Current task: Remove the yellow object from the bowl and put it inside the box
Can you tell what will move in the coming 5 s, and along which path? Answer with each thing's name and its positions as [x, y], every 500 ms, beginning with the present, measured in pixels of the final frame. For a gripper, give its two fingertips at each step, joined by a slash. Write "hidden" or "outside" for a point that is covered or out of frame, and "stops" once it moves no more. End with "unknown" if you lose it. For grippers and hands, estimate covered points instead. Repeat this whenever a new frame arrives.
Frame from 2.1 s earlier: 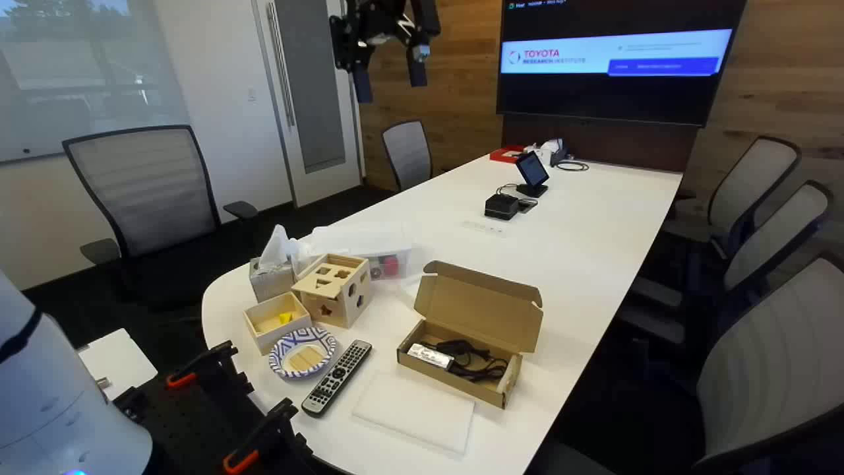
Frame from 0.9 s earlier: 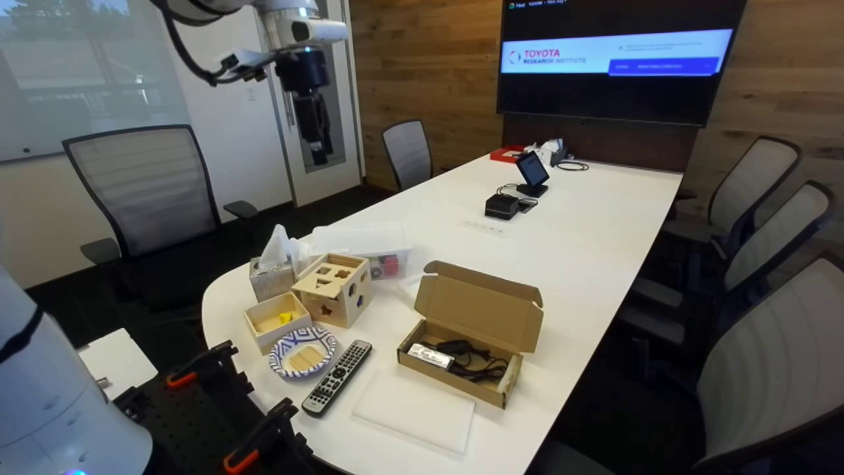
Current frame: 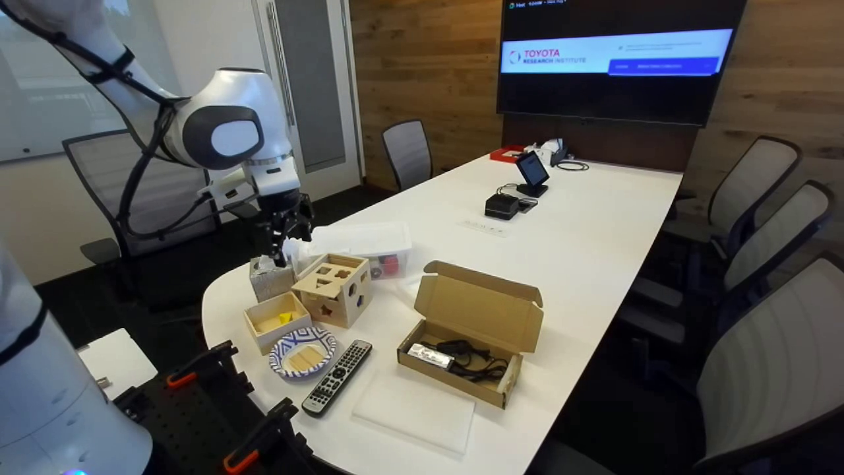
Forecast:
gripper: [285, 264]/[307, 240] [265, 294]/[295, 273] [266, 310]/[299, 293] [278, 331]/[309, 315] [273, 357]/[305, 339] [285, 369]/[317, 350] [297, 365]/[327, 346] [305, 355]/[333, 334] [309, 346]/[336, 324] stops

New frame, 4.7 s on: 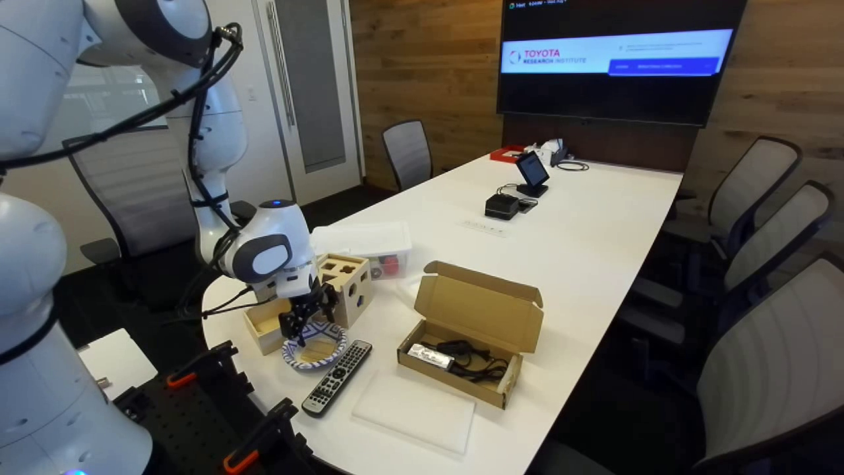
pale yellow wooden block: [316, 350] [318, 349] [321, 348] [323, 347] [325, 346] [327, 343] [328, 339] [327, 323] [318, 298] [304, 284] [289, 284]
gripper: [305, 343]/[331, 321] [304, 353]/[330, 330] [313, 359]/[337, 335] [315, 360]/[337, 335] [318, 359]/[335, 340] [319, 358]/[335, 339] [321, 352]/[336, 333] [320, 337]/[334, 317] [313, 307]/[323, 287] [300, 296]/[306, 277] [284, 294]/[288, 276]

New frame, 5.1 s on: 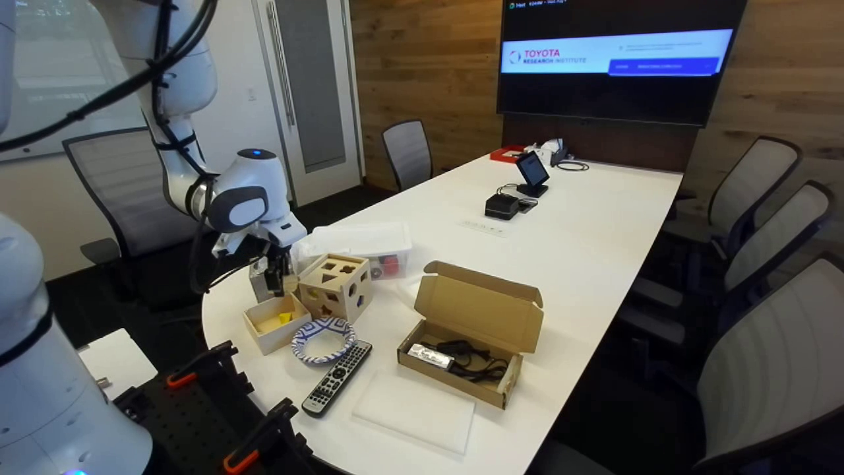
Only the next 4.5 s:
pale yellow wooden block: [287, 284] [289, 296] [287, 300] [282, 306] [277, 313] [274, 321] [272, 328] stops
gripper: [282, 294]/[286, 276] [284, 303]/[287, 285] [286, 307]/[287, 289] [279, 312]/[279, 295] [279, 322]/[277, 306] [284, 324]/[281, 304] [302, 317]/[298, 295] [304, 298]/[301, 276] [316, 263]/[311, 245] unknown

